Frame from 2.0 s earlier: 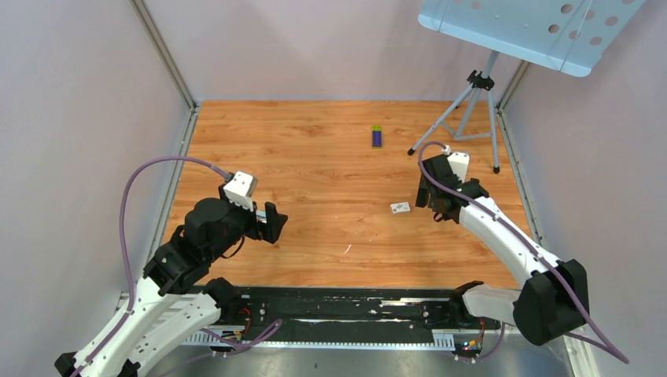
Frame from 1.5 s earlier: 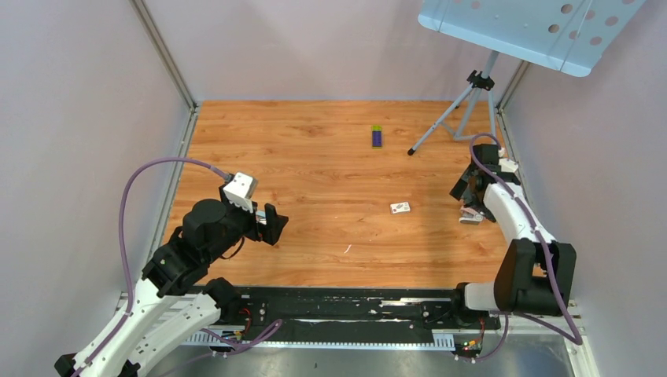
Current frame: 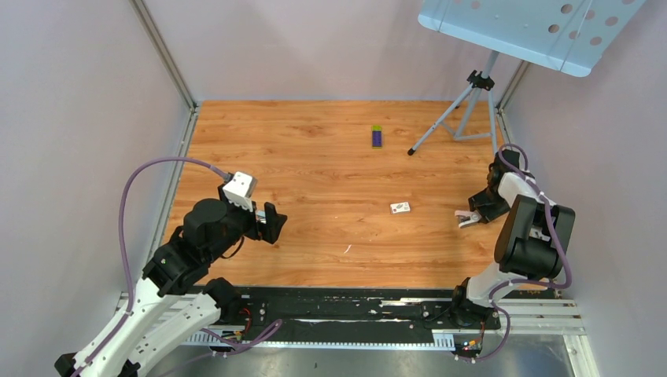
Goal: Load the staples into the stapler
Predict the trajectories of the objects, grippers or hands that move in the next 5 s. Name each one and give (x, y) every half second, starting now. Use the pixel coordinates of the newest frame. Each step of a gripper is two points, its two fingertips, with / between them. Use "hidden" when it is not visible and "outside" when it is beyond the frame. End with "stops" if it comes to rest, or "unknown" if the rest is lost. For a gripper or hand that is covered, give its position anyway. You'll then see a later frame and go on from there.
pink and white stapler: (468, 218) (464, 218) (459, 219) (456, 218) (422, 212) (378, 212) (358, 217) (354, 218) (345, 214) (333, 207) (332, 205)
robot's left gripper: (257, 203)/(286, 215) (255, 203)/(284, 214) (254, 202)/(283, 214) (254, 203)/(283, 214) (277, 199)/(301, 208) (315, 205)/(332, 212) (339, 221)/(354, 228) (349, 220)/(356, 223) (345, 220)/(349, 222) (328, 209)/(332, 210) (327, 209)/(331, 209)
robot's right gripper: (474, 212)/(481, 221) (467, 211)/(472, 218) (460, 211)/(469, 224) (457, 214)/(463, 223) (433, 195)/(439, 203) (368, 202)/(376, 208) (352, 205)/(360, 209) (347, 207)/(355, 211) (351, 206)/(370, 208) (355, 218)/(367, 210) (331, 222)/(345, 208)

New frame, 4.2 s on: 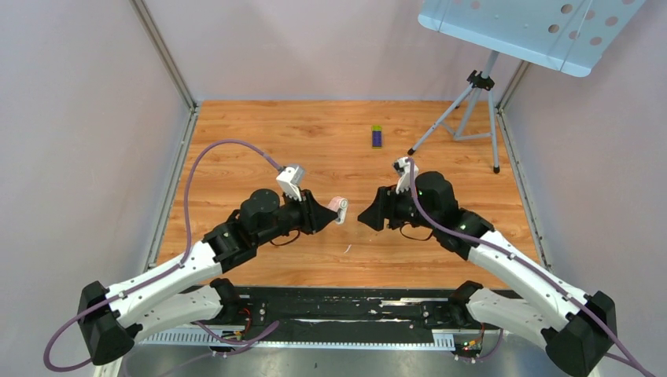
pink and white stapler: (338, 209) (332, 206) (332, 205) (332, 206) (332, 207) (333, 211) (336, 218) (328, 225) stops
robot's left gripper: (333, 212)/(337, 213) (327, 209)/(331, 210) (327, 209)/(331, 209) (325, 206)/(329, 206) (324, 214)/(328, 214) (324, 222)/(328, 223) (323, 228)/(328, 230) (315, 231)/(320, 233) (316, 230)/(321, 231) (316, 231)/(321, 232) (302, 201)/(327, 206)
robot's right gripper: (359, 217)/(373, 212) (342, 222)/(354, 209) (325, 217)/(340, 204) (332, 208)/(339, 202) (338, 210)/(345, 205) (342, 215)/(347, 209) (344, 219)/(349, 212) (335, 230)/(343, 213) (329, 242)/(338, 219) (328, 228)/(332, 220) (326, 224)/(330, 220)

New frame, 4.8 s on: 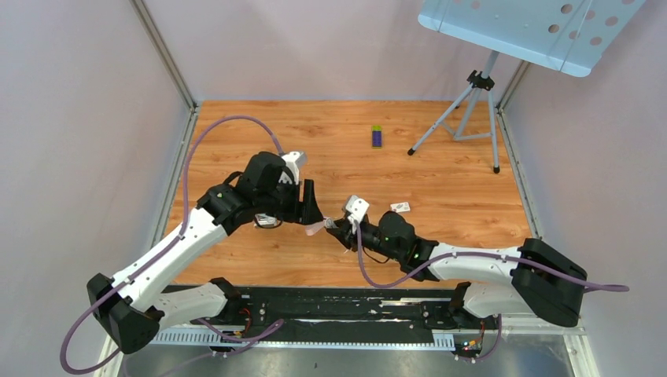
pink and white stapler: (321, 226) (331, 213) (334, 209) (330, 201) (322, 180) (314, 179) stops
robot's left gripper: (305, 215)/(323, 218) (302, 196)/(326, 199) (317, 193)/(335, 195) (323, 190)/(328, 190) (318, 159)/(324, 159) (312, 165)/(318, 165) (311, 170)/(319, 171) (300, 167)/(326, 168) (262, 170)/(290, 156) (249, 214)/(262, 192) (256, 225)/(265, 202)
robot's right gripper: (327, 228)/(330, 223) (329, 221)/(333, 219) (331, 215)/(336, 214) (329, 217)/(347, 214) (357, 223)/(384, 218) (367, 225)/(395, 219) stops

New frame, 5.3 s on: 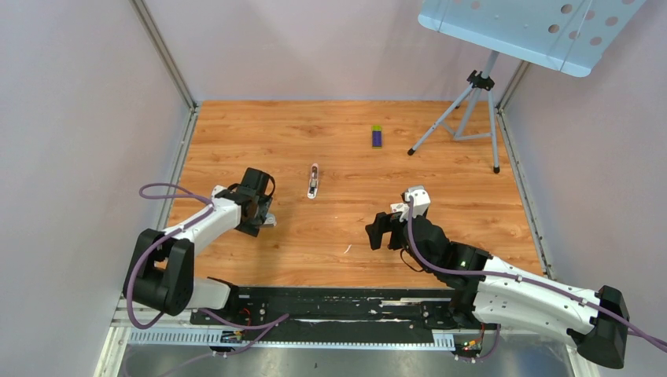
light blue and white stapler: (265, 219) (265, 219) (266, 218) (278, 214) (301, 210) (320, 212) (325, 208) (337, 207) (343, 205) (349, 203) (351, 203)
robot's left gripper: (257, 227)/(265, 206) (256, 227)/(263, 208) (257, 225)/(262, 213) (268, 212)/(274, 203) (299, 209)/(307, 203) (317, 211)/(325, 205) (320, 208)/(329, 202) (318, 201)/(334, 194) (331, 200)/(341, 196) (339, 201)/(345, 199) (343, 200)/(346, 199)
robot's right gripper: (367, 225)/(396, 219) (367, 225)/(396, 218) (367, 225)/(395, 218) (358, 225)/(384, 216) (329, 225)/(346, 219) (323, 221)/(338, 218) (326, 218)/(331, 217) (337, 218)/(343, 215) (351, 212)/(356, 208) stops

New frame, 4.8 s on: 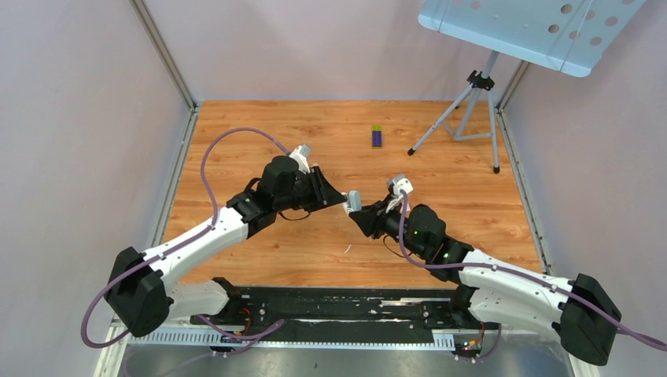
light blue and white stapler: (352, 202) (348, 205) (343, 213) (342, 215) (340, 213) (336, 206) (332, 200) (331, 200) (329, 200) (333, 200) (337, 201)
robot's left gripper: (340, 200)/(345, 198) (344, 200)/(344, 200) (338, 206)/(338, 206) (339, 208)/(339, 208) (331, 206)/(331, 206) (325, 202)/(325, 202) (318, 190)/(318, 190) (317, 189)/(317, 189) (318, 191)/(318, 191) (318, 192)/(319, 192) (311, 191)/(321, 193)
robot's right gripper: (350, 212)/(356, 209) (347, 217)/(358, 211) (344, 211)/(358, 203) (343, 212)/(350, 207) (345, 216)/(350, 213) (348, 230)/(352, 227) (348, 227)/(364, 218) (345, 212)/(358, 213) (341, 207)/(350, 208) (343, 206)/(346, 207) (356, 201)/(359, 201)

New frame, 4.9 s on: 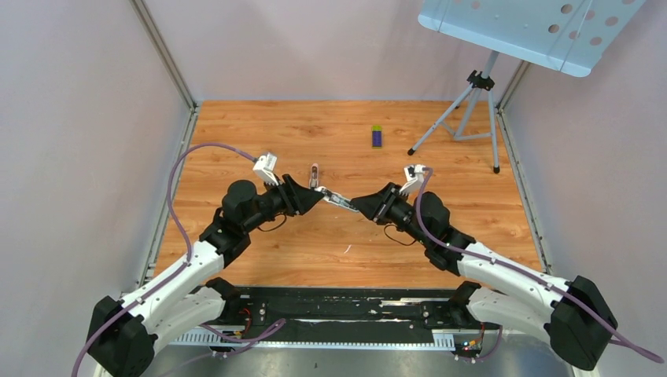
light blue and white stapler: (337, 199) (342, 211) (346, 220) (348, 221) (349, 222) (350, 211) hidden hidden hidden hidden hidden
robot's left gripper: (313, 192)/(322, 193) (317, 176)/(329, 191) (333, 198)/(338, 222) (344, 212)/(345, 235) (346, 216)/(347, 227) (345, 211)/(347, 219) (336, 188)/(343, 191) (343, 180)/(351, 181) (345, 184)/(352, 184) (341, 188)/(354, 188) (342, 177)/(367, 178)
robot's right gripper: (353, 199)/(356, 200) (365, 210)/(369, 210) (362, 216)/(365, 215) (360, 217)/(363, 216) (359, 217)/(362, 216) (357, 216)/(372, 212) (382, 206)/(405, 204) (394, 207)/(419, 207) (396, 206)/(422, 206) stops

